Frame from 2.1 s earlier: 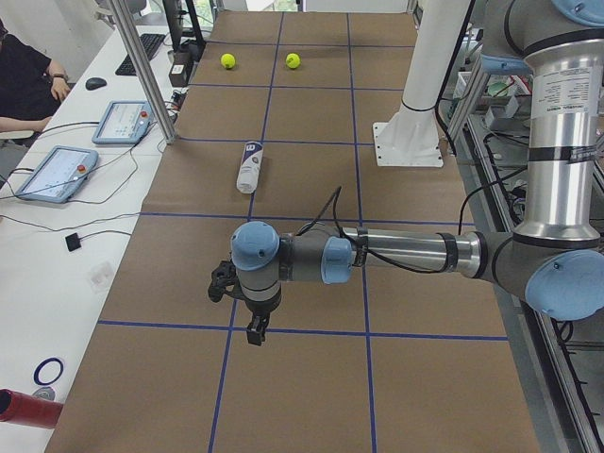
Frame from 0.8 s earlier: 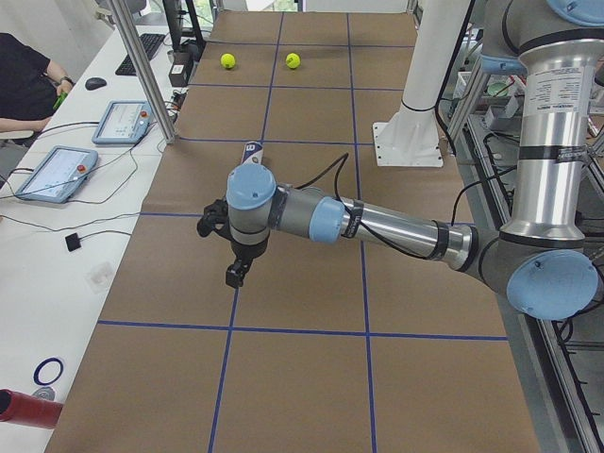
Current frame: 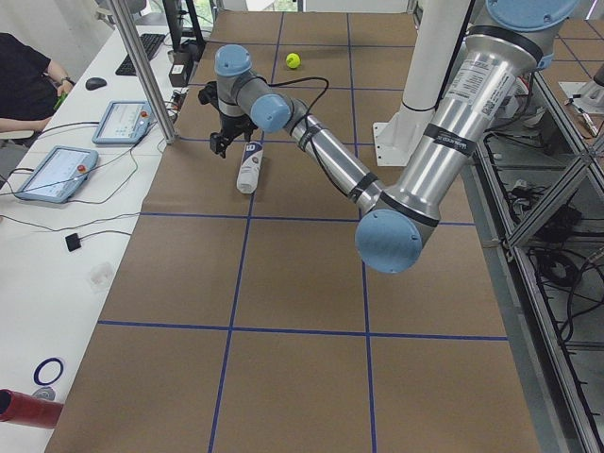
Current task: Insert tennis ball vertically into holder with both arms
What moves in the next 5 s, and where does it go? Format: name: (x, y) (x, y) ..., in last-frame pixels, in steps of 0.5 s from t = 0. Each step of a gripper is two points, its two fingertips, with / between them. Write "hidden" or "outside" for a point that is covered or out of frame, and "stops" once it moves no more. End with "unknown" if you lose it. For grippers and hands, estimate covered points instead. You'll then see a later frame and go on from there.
robot's left gripper: (224, 157)/(247, 143) (236, 136)/(257, 123) (245, 129)/(266, 118) (244, 119)/(266, 112) (238, 114)/(260, 112) (236, 124)/(258, 126) (244, 132)/(266, 135) (248, 137)/(269, 141) (243, 138)/(264, 142) (242, 141)/(263, 146) (242, 142)/(263, 147)

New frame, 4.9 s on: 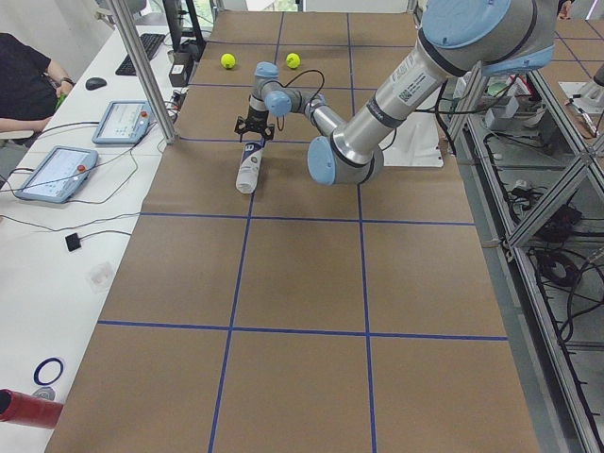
white and blue tennis ball can: (249, 167) (249, 167) (249, 167) (249, 167) (252, 146) (256, 123) (260, 110) (264, 116) (268, 122) (270, 126) (273, 127)
robot's left gripper: (242, 142)/(263, 147) (243, 144)/(264, 148) (245, 146)/(265, 150) (245, 147)/(264, 151) (242, 131)/(260, 135) (245, 95)/(262, 95) (247, 78)/(264, 72) (250, 94)/(267, 87) (259, 105)/(275, 97) (261, 112)/(277, 104) (261, 106)/(278, 99)

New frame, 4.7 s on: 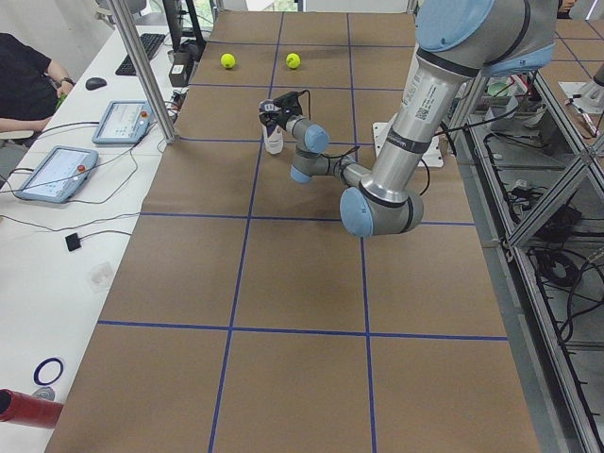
robot's left gripper: (261, 110)/(277, 102) (261, 108)/(279, 99) (261, 107)/(280, 97) (262, 90)/(282, 79) (253, 90)/(273, 78) (243, 118)/(264, 105) (245, 130)/(266, 117) (252, 148)/(273, 135) stops
robot's right gripper: (297, 4)/outside (297, 4)/outside (297, 4)/outside (295, 2)/outside (286, 4)/outside (289, 26)/(289, 20) (297, 46)/(295, 38) (300, 57)/(298, 47) (298, 64)/(295, 54) (296, 67)/(293, 57) (292, 67)/(289, 60)

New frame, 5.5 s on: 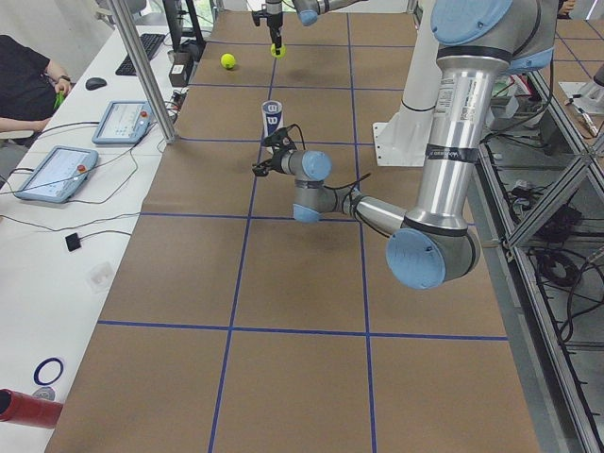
yellow tennis ball: (277, 50) (266, 43) (266, 43) (267, 44) (268, 45) (268, 47) (268, 48) (268, 48) (268, 49) (270, 53) (271, 57)
robot's left gripper: (255, 165)/(274, 152) (279, 161)/(297, 149) (281, 144)/(296, 132) (277, 144)/(292, 132) (275, 141)/(290, 129) (270, 139)/(286, 128) (269, 140)/(284, 129) (268, 137)/(283, 127) stops
robot's right gripper: (279, 56)/(276, 50) (265, 47)/(264, 42) (262, 44)/(263, 41) (265, 47)/(266, 45) (265, 49)/(267, 47) (265, 52)/(267, 49) (265, 53)/(267, 50) (265, 53)/(267, 50) (265, 53)/(267, 50) (265, 53)/(266, 51) (267, 59)/(268, 57)

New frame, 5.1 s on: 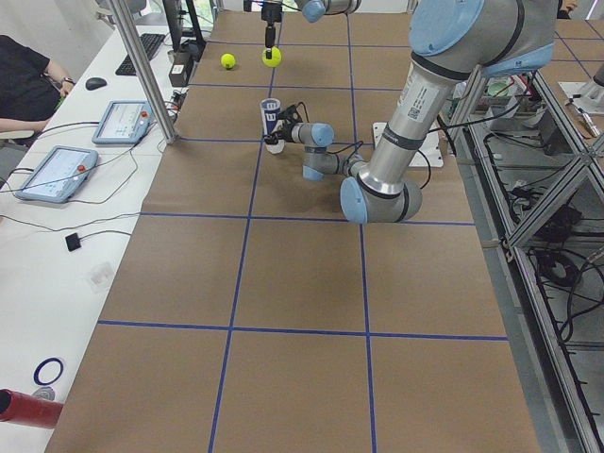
yellow tennis ball: (271, 58) (273, 69) (275, 81) (272, 87) (270, 93) (271, 111) (273, 133) (275, 143) stops
robot's right gripper: (268, 60)/(269, 58) (273, 70)/(274, 68) (271, 85)/(272, 82) (264, 95)/(265, 90) (264, 98)/(266, 94) (265, 99)/(266, 92) (264, 97)/(266, 91) (253, 86)/(255, 79) (236, 62)/(238, 53) (227, 59)/(227, 48) (228, 57)/(227, 44)

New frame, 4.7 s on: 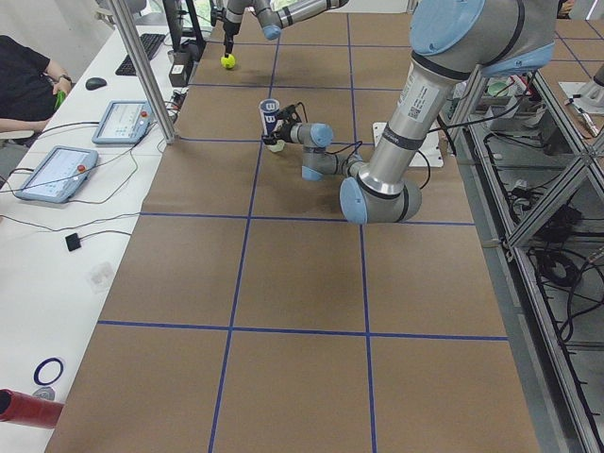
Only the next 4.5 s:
robot's right gripper: (227, 59)/(226, 47) (228, 57)/(227, 45) (225, 60)/(224, 47) (229, 67)/(229, 54) (233, 68)/(232, 55) (232, 68)/(231, 55) (230, 67)/(230, 57) (223, 60)/(222, 52) (218, 58)/(218, 51) (225, 67)/(227, 63)

